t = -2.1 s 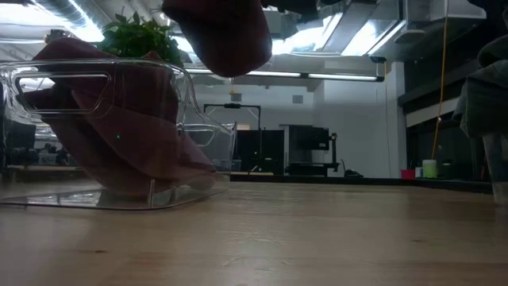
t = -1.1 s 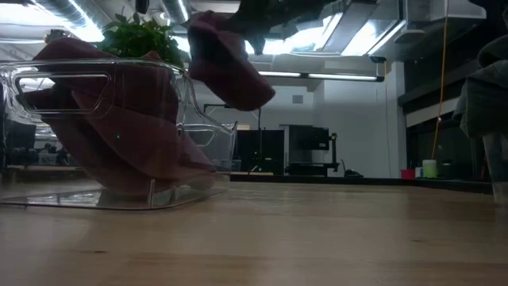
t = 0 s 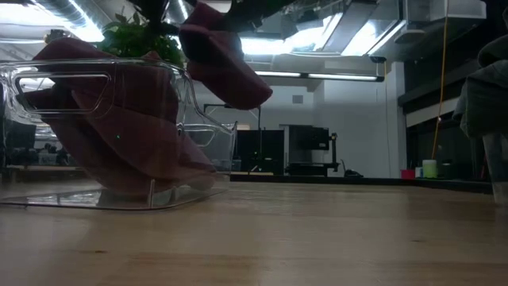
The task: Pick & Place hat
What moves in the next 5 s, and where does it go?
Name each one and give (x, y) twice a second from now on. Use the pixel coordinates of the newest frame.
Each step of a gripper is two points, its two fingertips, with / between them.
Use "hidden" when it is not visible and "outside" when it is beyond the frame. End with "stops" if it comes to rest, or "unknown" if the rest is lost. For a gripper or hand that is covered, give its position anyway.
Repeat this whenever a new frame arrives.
maroon cap: (221, 58) (221, 57) (216, 56) (189, 39) (185, 21) (174, 27) (132, 66) (124, 77) (116, 81) (108, 83) (110, 83)
robot's left gripper: (199, 42)/(209, 21) (212, 40)/(221, 18) (212, 23)/(213, 20) (195, 5)/(195, 2) outside outside (179, 6)/(180, 1) (189, 25)/(191, 21) (162, 56)/(164, 51) (132, 81)/(138, 67) (139, 81)/(148, 58)
robot's right gripper: (214, 33)/(214, 33) (214, 33)/(215, 33) (214, 32)/(215, 33) (217, 7)/(217, 22) outside/(235, 3) outside outside/(264, 11) (251, 17)/(256, 40) (229, 22)/(234, 48) (229, 20)/(234, 47) (228, 18)/(235, 48)

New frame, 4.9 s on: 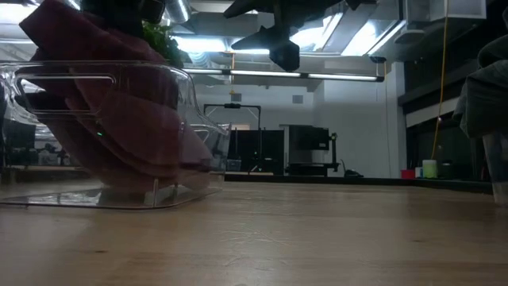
robot's left gripper: (136, 83)/(145, 60) (165, 57)/(168, 28) outside outside outside outside outside (156, 28)/outside (137, 43)/(119, 14) (125, 64)/(93, 43) (129, 70)/(101, 49)
robot's right gripper: (228, 18)/(235, 47) (222, 8)/(231, 40) outside outside/(336, 10) (368, 30)/(362, 47) (390, 69)/(382, 81) (393, 92)/(386, 100) stops

